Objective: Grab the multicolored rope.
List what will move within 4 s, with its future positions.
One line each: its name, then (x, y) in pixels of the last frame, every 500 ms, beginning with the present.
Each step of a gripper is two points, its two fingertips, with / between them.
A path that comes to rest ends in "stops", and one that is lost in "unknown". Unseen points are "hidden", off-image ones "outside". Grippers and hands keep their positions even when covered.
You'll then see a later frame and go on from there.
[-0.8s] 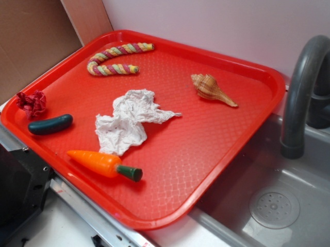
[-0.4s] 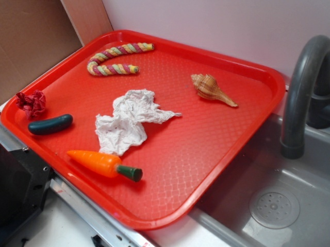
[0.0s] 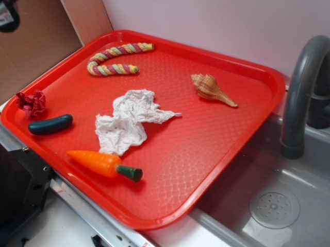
multicolored twisted rope: (117, 59) (117, 59) (117, 59) (117, 59) (117, 60) (117, 61) (117, 61) (96, 62) (49, 58)
black robot gripper: (9, 29)/(15, 0) (45, 47)/(57, 20) (81, 65)/(99, 39) (99, 81)/(120, 55) (102, 91)/(122, 65) (105, 89)/(119, 69) (110, 84)/(117, 72) (101, 72)/(95, 62) (74, 24)/(55, 17)

